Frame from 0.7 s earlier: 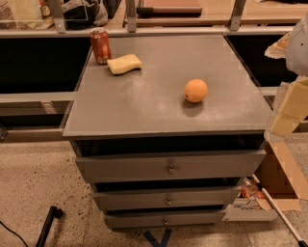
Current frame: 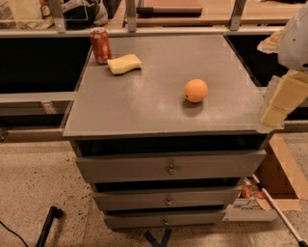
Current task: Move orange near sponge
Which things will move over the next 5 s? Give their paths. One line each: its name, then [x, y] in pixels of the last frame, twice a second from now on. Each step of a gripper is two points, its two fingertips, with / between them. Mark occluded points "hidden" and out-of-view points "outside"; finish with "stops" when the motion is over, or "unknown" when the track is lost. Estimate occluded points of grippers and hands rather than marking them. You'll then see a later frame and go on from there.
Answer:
orange: [196, 91] [196, 91] [196, 91] [196, 91] [194, 89] [191, 86] [190, 86] [190, 86] [185, 77] [178, 66] [170, 57]
robot gripper: [262, 130]/[258, 48] [251, 115]/[247, 44] [231, 110]/[230, 49] [208, 110]/[210, 57] [194, 110]/[195, 64] [186, 110]/[185, 71] [184, 108]/[181, 80] [184, 108]/[182, 80] [178, 96]/[178, 71] [169, 82]/[171, 59] [164, 73]/[165, 52]

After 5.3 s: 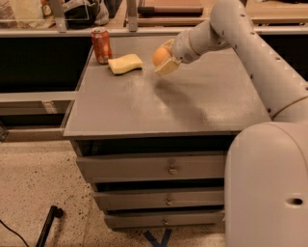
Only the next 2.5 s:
orange: [163, 57] [156, 60] [149, 60] [143, 59] [144, 63] [146, 68]
robot gripper: [156, 72]/[157, 51] [148, 73]/[151, 54] [140, 72]/[143, 54] [134, 72]/[138, 52] [133, 81]/[138, 47] [134, 90]/[140, 41]

